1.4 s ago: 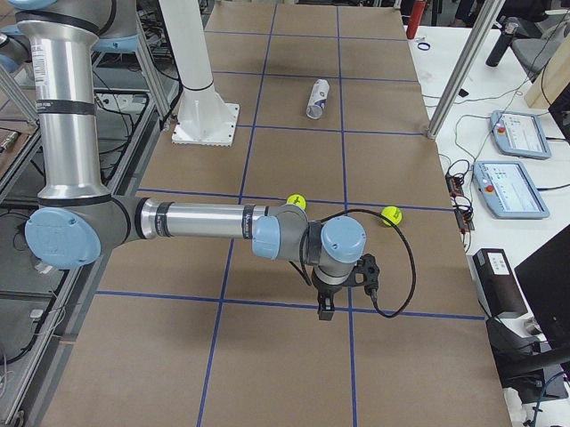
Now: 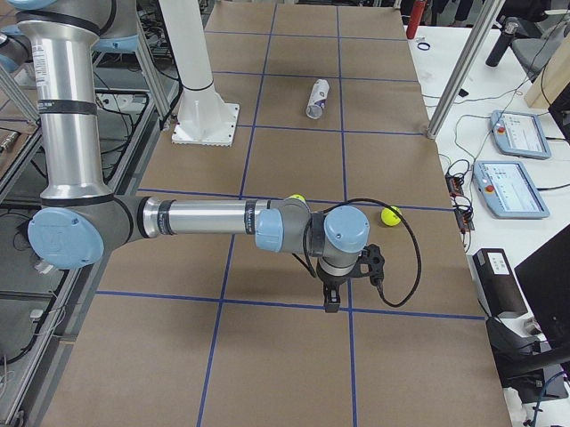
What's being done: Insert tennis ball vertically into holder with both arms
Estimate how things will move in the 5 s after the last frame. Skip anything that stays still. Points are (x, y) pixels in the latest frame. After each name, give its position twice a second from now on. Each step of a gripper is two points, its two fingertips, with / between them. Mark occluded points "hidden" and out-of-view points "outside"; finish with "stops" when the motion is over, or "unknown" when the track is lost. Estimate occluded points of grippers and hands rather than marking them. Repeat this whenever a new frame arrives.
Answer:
robot's left gripper: outside (355, 15)/(345, 21) (341, 54)/(324, 58) (331, 79)/(311, 82) (325, 90)/(305, 93) (329, 94)/(309, 96) (328, 97)/(308, 99) (325, 99)/(305, 102) (322, 103)/(304, 105) (322, 106)/(304, 107) (323, 110)/(305, 112)

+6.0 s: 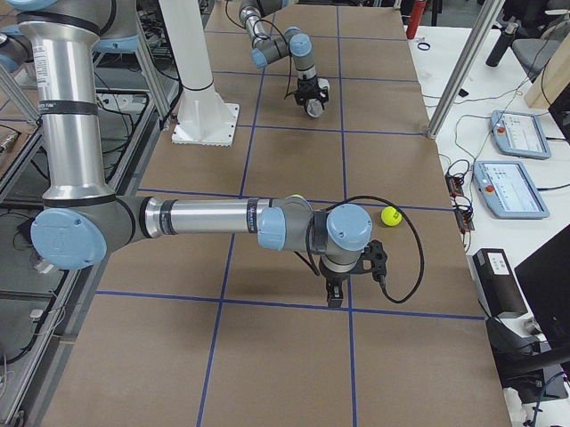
white tennis ball can: (318, 97) (320, 93) (324, 91) (329, 89) (334, 91) (339, 92) (340, 95) (339, 99) (337, 102) stops
robot's left gripper: (323, 108)/(308, 110) (327, 96)/(311, 102) (337, 81)/(321, 89) (343, 71)/(329, 79) (348, 63)/(336, 69) (352, 65)/(341, 70) (353, 70)/(342, 76) (351, 75)/(340, 80) (347, 78)/(337, 83) stops
robot's right gripper: (329, 266)/(331, 299) (330, 265)/(332, 297) (331, 262)/(334, 294) (336, 256)/(340, 289) (339, 254)/(343, 286) stops

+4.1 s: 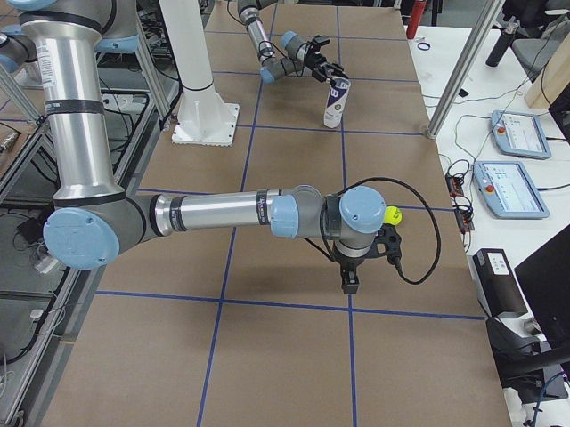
robot's left gripper: (347, 78)/(337, 83) (347, 78)/(336, 84) (347, 76)/(334, 83) (348, 66)/(334, 73) (344, 50)/(329, 57) (331, 52)/(317, 58) (329, 58)/(317, 64) (330, 61)/(318, 68) (331, 63)/(318, 69) stops
robot's right gripper: (341, 253)/(346, 286) (341, 254)/(346, 286) (341, 254)/(346, 286) (342, 253)/(346, 285) (344, 250)/(349, 282) (351, 236)/(353, 266) (349, 195)/(348, 220) (329, 189)/(331, 211) (311, 184)/(313, 205) (298, 191)/(300, 212) (294, 197)/(296, 216)

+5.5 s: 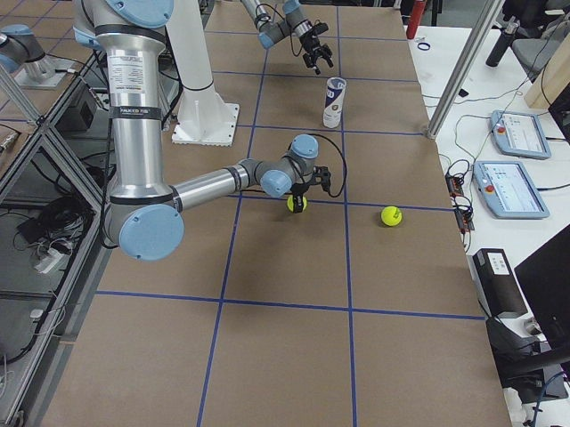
yellow tennis ball: (297, 204) (309, 190) (321, 176) (327, 165) (332, 155) (336, 144) stops
robot's left gripper: (332, 67)/(320, 73) (329, 77)/(317, 83) (324, 89)/(311, 96) (325, 97)/(313, 104) (327, 101)/(314, 109) (328, 101)/(315, 109) (331, 99)/(319, 107) (332, 100)/(321, 108) (337, 100)/(326, 109) stops
robot's right gripper: (295, 197)/(296, 211) (305, 183)/(307, 198) (319, 169)/(321, 184) (326, 159)/(329, 174) (331, 144)/(334, 160) (334, 138)/(337, 153) stops

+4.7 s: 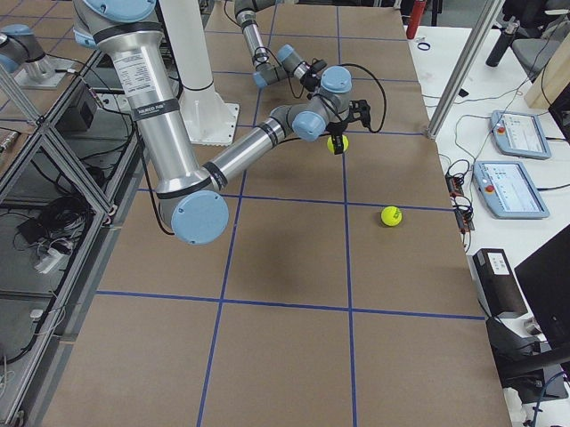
yellow tennis ball: (338, 143) (338, 144) (339, 129) (340, 111) (339, 92) (332, 69) (333, 61) (339, 63) (344, 69) (344, 74) (343, 77)
robot's right gripper: (334, 138)/(337, 153) (334, 138)/(337, 153) (335, 136)/(338, 151) (336, 124)/(339, 139) (337, 82)/(339, 97) (330, 58)/(330, 73) (330, 56)/(331, 70) (338, 59)/(339, 72) (342, 66)/(343, 79) (341, 70)/(341, 83) (339, 70)/(340, 83)

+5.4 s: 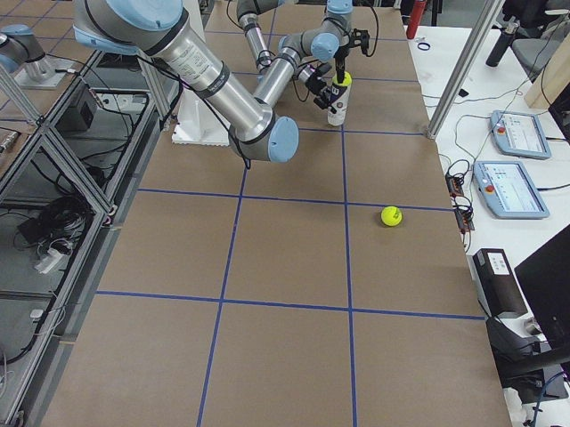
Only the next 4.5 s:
robot's right gripper: (339, 65)/(340, 83) (342, 61)/(342, 80) (345, 67)/(346, 74) (345, 70)/(345, 70) (342, 77)/(342, 77) (346, 72)/(346, 72) (375, 76)/(375, 76) (399, 137)/(400, 142) (401, 175)/(411, 193) (394, 191)/(405, 210)

